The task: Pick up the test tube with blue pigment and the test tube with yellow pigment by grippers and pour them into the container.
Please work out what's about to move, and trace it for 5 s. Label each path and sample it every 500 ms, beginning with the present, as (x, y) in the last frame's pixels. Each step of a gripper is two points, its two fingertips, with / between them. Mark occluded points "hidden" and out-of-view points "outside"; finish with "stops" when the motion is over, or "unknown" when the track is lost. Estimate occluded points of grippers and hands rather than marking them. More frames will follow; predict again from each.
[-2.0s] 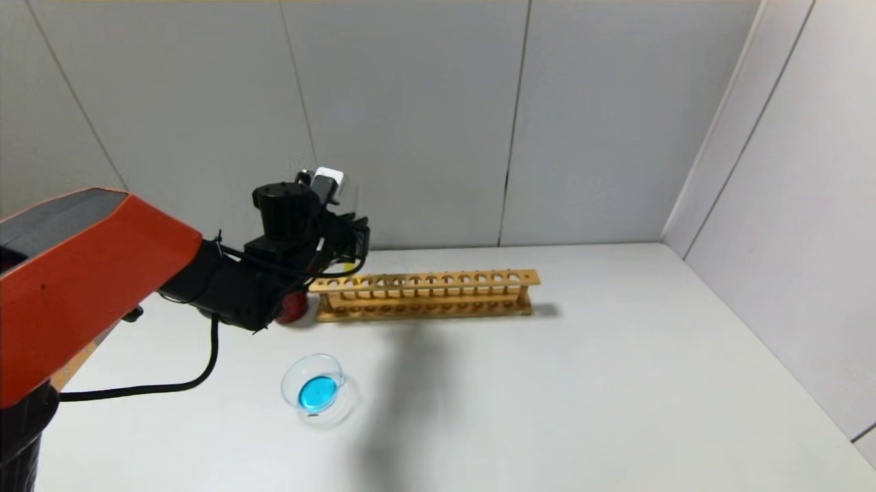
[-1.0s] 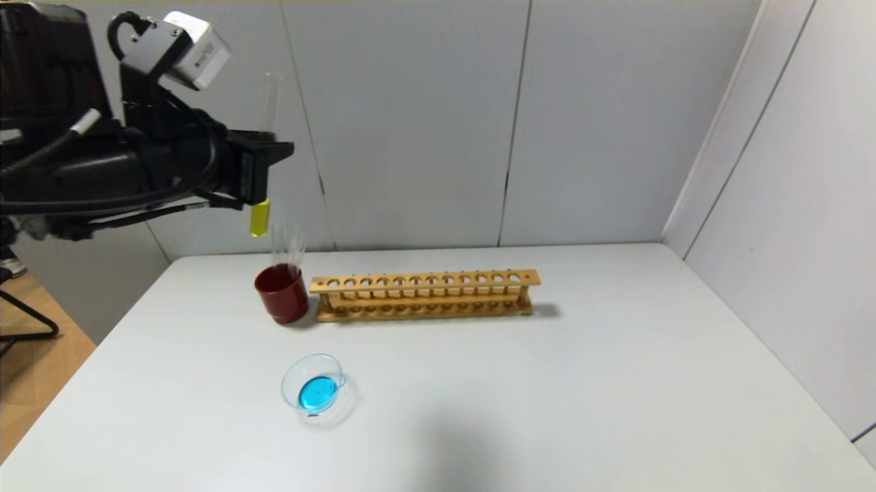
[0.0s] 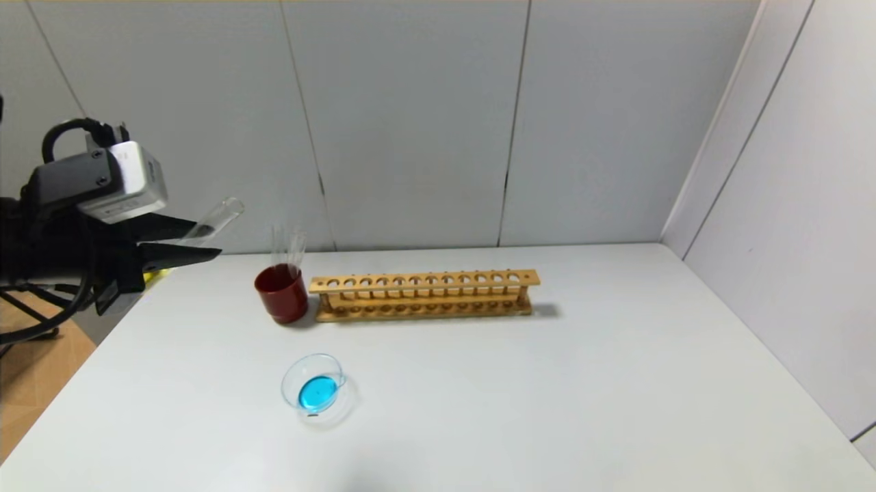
test tube with yellow pigment: (189, 243) (181, 246) (182, 258) (191, 271) (204, 278) (216, 283) (224, 286) (227, 289) (230, 289) stops
robot's left gripper: (208, 228)/(213, 241) (207, 224)/(209, 238) (199, 249)/(200, 262) (218, 255)/(219, 267) (231, 268)/(230, 280) (240, 278)/(239, 289) (248, 289)/(246, 300) (249, 286)/(247, 297) (253, 288)/(250, 298) stops

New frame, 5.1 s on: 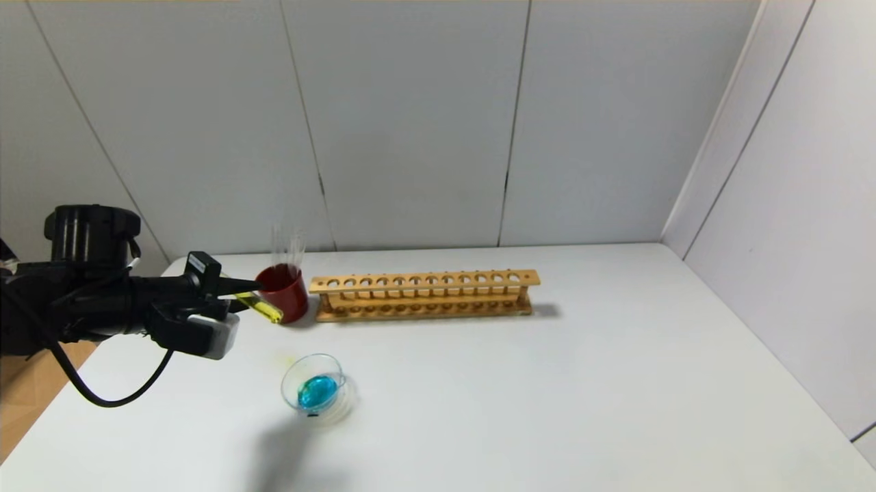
test tube with yellow pigment: (235, 288) (235, 284) (237, 285) (244, 288) (255, 292) (256, 292) (256, 291) stops
robot's left gripper: (258, 286)/(256, 296) (258, 279)/(256, 288) (260, 280)/(257, 289) (270, 287)/(267, 297) (275, 290)/(272, 299) (276, 289)/(273, 298) (275, 286)/(272, 295) (273, 277)/(269, 286) stops

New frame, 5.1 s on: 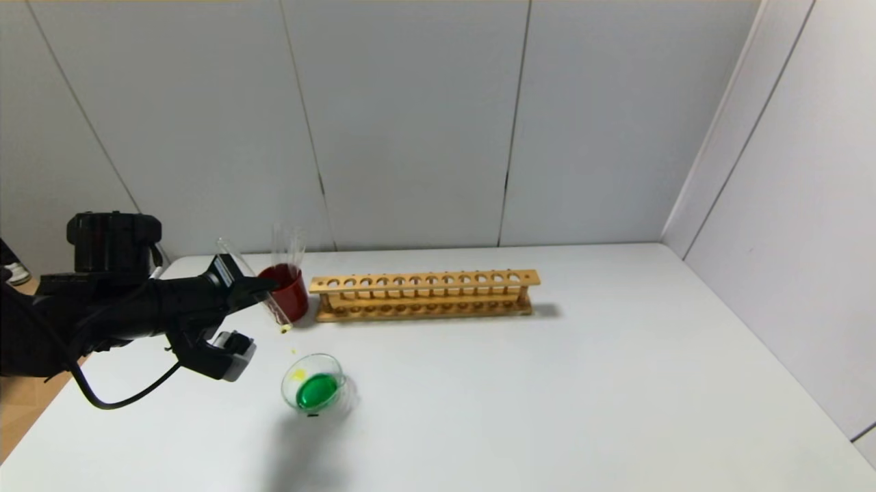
test tube with yellow pigment: (255, 286) (261, 285) (253, 269) (222, 200) (209, 171) (223, 182) (241, 201) (256, 220) (265, 234) (268, 244) (268, 263)
robot's left gripper: (272, 283)/(268, 290) (280, 283)/(276, 290) (276, 279)/(271, 287) (231, 174)/(234, 186) (213, 143)/(222, 149) (229, 152)/(238, 155) (245, 186)/(253, 188) (258, 195)/(266, 196) (265, 216)/(272, 217) (268, 223)/(274, 224) (267, 229)/(275, 230)

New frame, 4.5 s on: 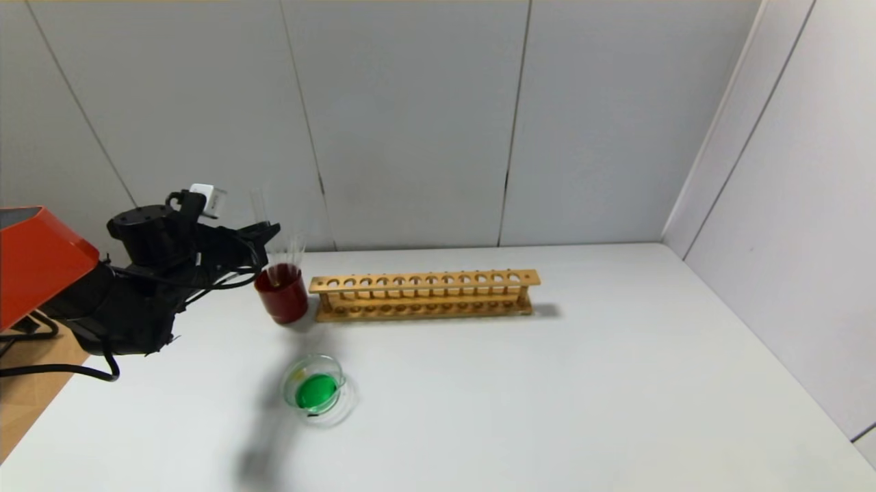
test tube with yellow pigment: (268, 243) (268, 261) (267, 275) stops
robot's left gripper: (267, 222)/(274, 223) (267, 230)/(275, 230) (255, 224)/(287, 229) (232, 182)/(280, 189) (169, 99)/(230, 105) outside/(67, 76) outside outside/(1, 451) outside outside outside

